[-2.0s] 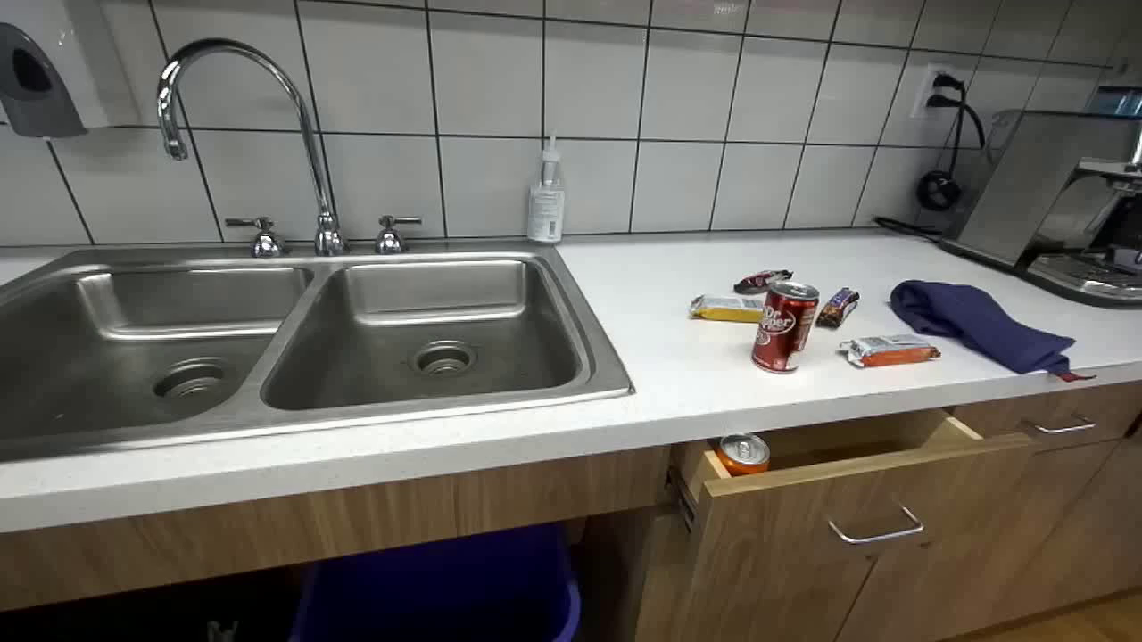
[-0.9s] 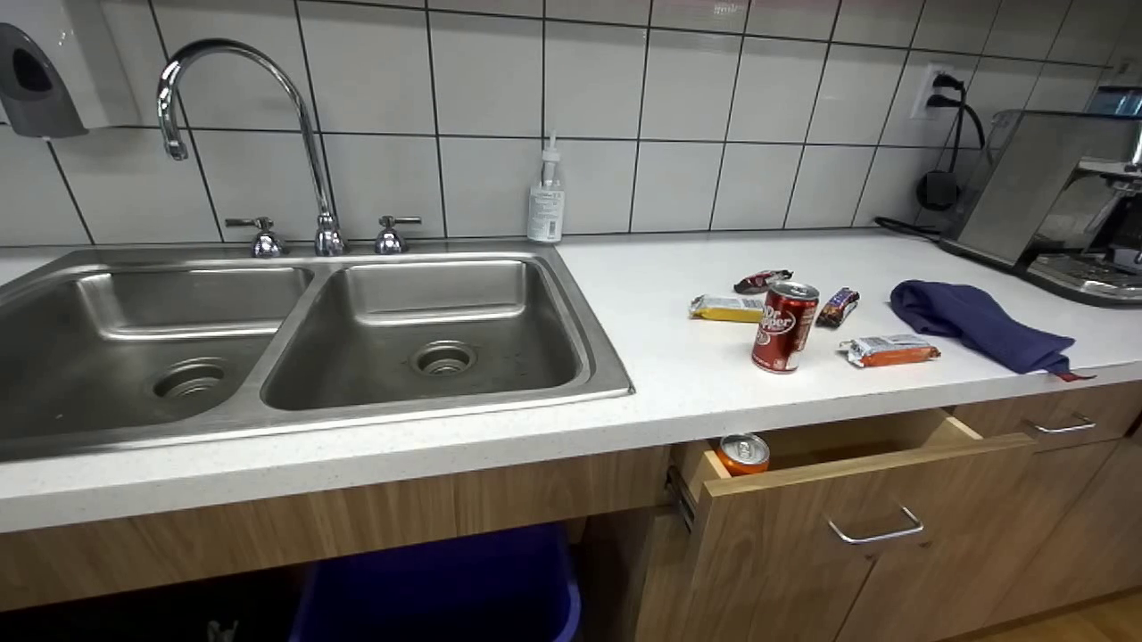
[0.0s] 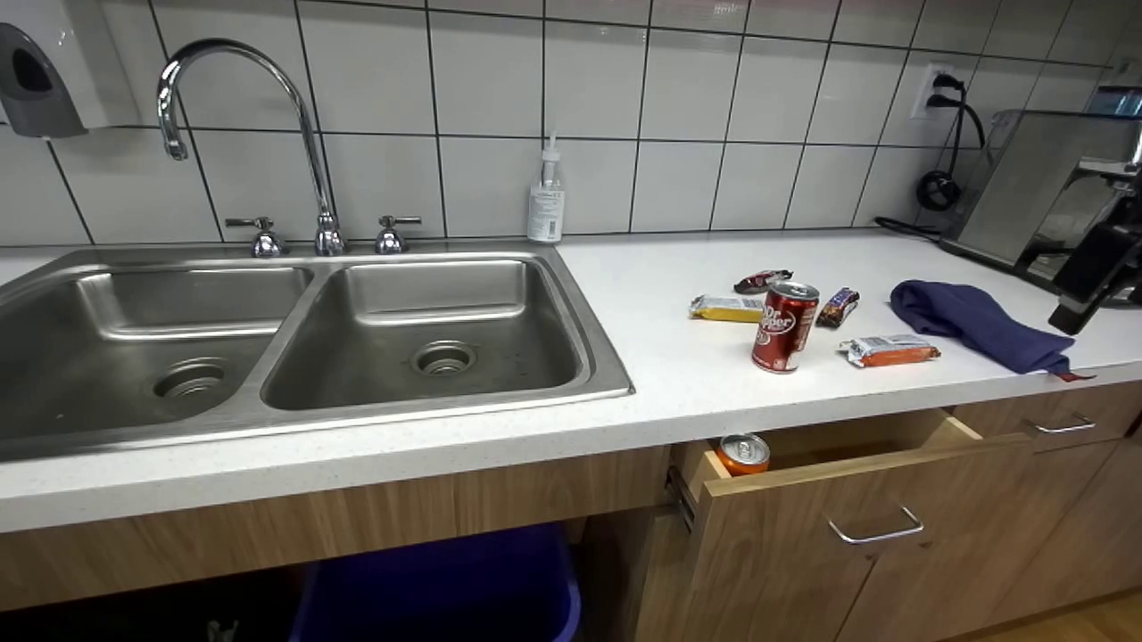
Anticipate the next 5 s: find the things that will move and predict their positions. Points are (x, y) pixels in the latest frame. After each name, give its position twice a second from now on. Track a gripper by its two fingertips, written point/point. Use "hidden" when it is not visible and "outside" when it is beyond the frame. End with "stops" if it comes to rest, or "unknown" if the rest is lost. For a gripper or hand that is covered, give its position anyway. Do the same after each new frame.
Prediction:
gripper: (1137, 302)/(1067, 328) (1096, 340)/(1022, 364) (1067, 381)/(993, 409) (1041, 409)/(970, 438) (1007, 420)/(940, 447) (967, 422)/(904, 447) (935, 428)/(875, 452) (915, 428)/(856, 450) (900, 437)/(840, 456) (901, 441)/(839, 458) (911, 453)/(850, 470)

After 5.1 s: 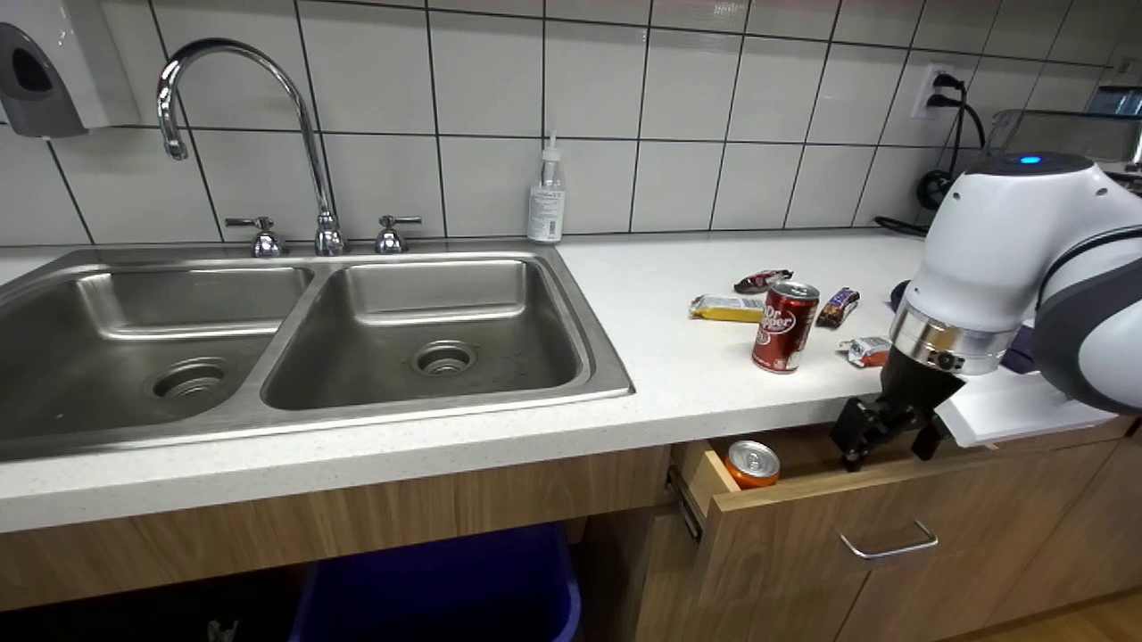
wooden drawer with metal handle: (853, 494) (865, 506) (882, 521) (897, 532) (902, 537) (907, 541) stops
orange soda can: (748, 474) (759, 489) (778, 515) (798, 542) (808, 556) (817, 568) stops
gripper: (913, 455)/(851, 471) (930, 469)/(867, 487) (959, 492)/(895, 513) (993, 518)/(928, 543) (1011, 533)/(946, 559) (1022, 542)/(958, 571) (1029, 547)/(965, 577) (1031, 524)/(966, 553) (1029, 489)/(966, 517) (1018, 461)/(955, 486) (993, 428)/(931, 450)

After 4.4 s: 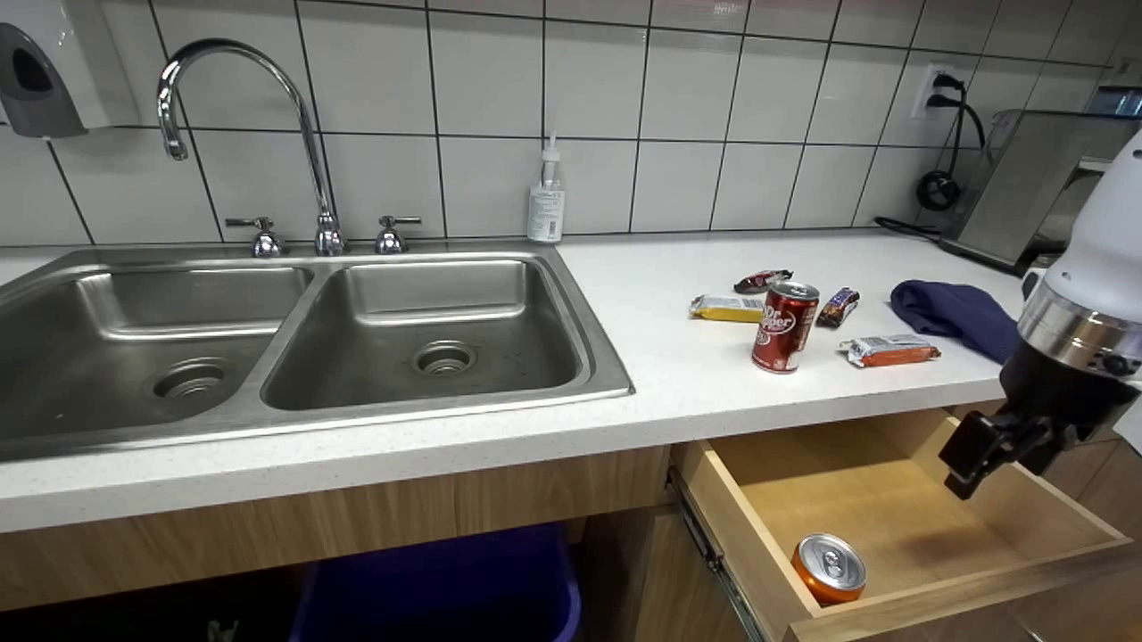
gripper: (1022, 467)/(959, 493) (997, 434)/(935, 457) (974, 402)/(912, 420) (971, 358)/(908, 373) (994, 331)/(927, 342) (1010, 319)/(941, 327) (1010, 313)/(935, 315) (986, 327)/(907, 321) (969, 341)/(886, 329) (956, 350)/(874, 333) (949, 351)/(870, 331)

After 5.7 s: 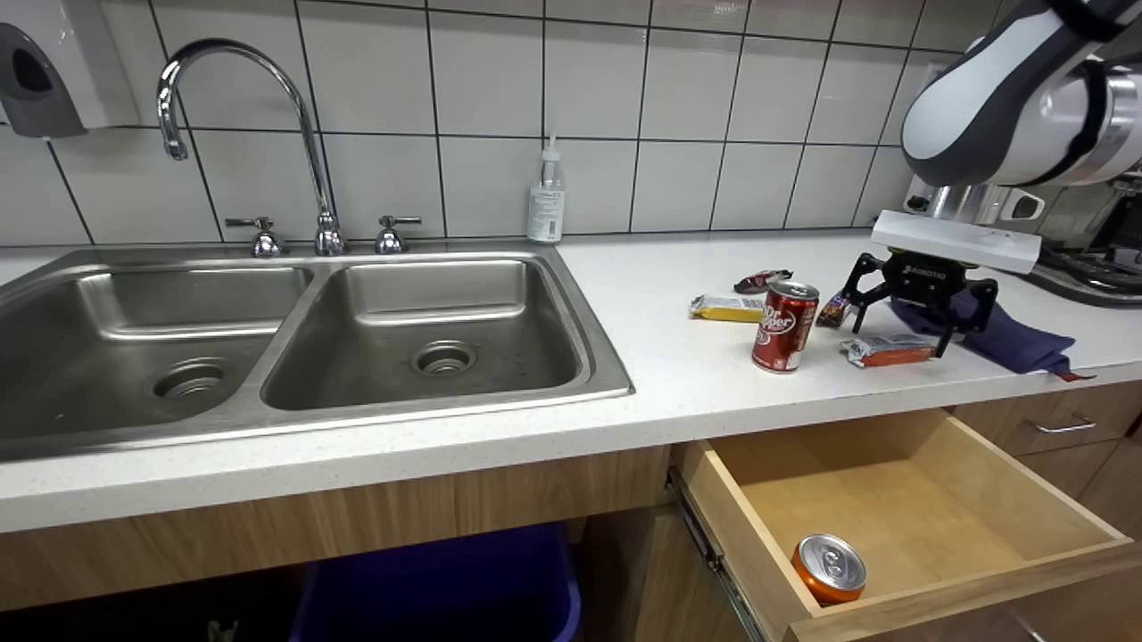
orange and white snack bar: (889, 351) (889, 351) (884, 350) (878, 348) (915, 373) (954, 401) (987, 430) (1015, 462) (1015, 489) (991, 513) (966, 537)
gripper: (935, 353)/(859, 333) (926, 356)/(852, 336) (903, 359)/(859, 348) (895, 357)/(861, 348) (905, 366)/(870, 357) (951, 399)/(911, 391) (1014, 443)/(967, 437) (1037, 472)/(989, 466) (1026, 480)/(979, 475) (1023, 491)/(973, 485) (1048, 476)/(952, 466)

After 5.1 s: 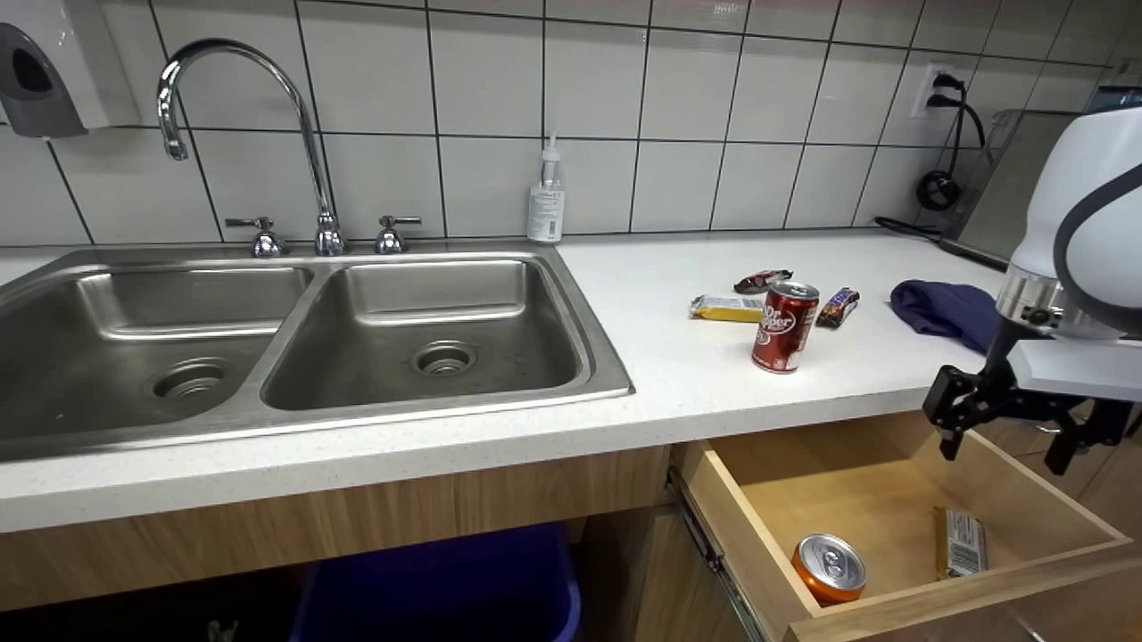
gripper: (1047, 467)/(951, 457) (1045, 426)/(953, 419) (1043, 385)/(956, 379) (1009, 335)/(926, 327) (960, 298)/(885, 289) (927, 293)/(856, 283) (904, 294)/(837, 282) (897, 290)/(832, 278) (899, 294)/(833, 282) (897, 302)/(831, 290) (892, 301)/(828, 290)

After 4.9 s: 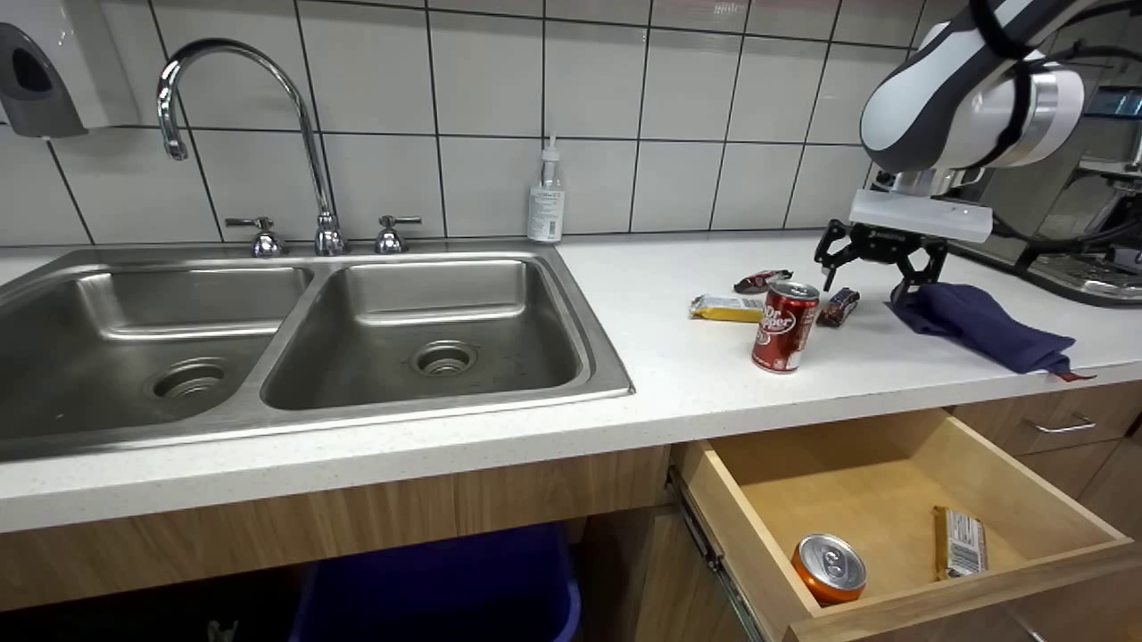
brown candy bar: (837, 307) (837, 307) (837, 307) (837, 307) (837, 307) (835, 307) (837, 306) (847, 306) (862, 310) (879, 322) (890, 332)
gripper: (894, 302)/(829, 291) (884, 299)/(821, 288) (875, 299)/(814, 289) (869, 301)/(809, 291) (867, 305)/(808, 296) (855, 309)/(816, 302) (842, 308)/(831, 306) (846, 304)/(835, 302) (862, 308)/(850, 306) (876, 318)/(864, 315) (900, 339)/(886, 335)

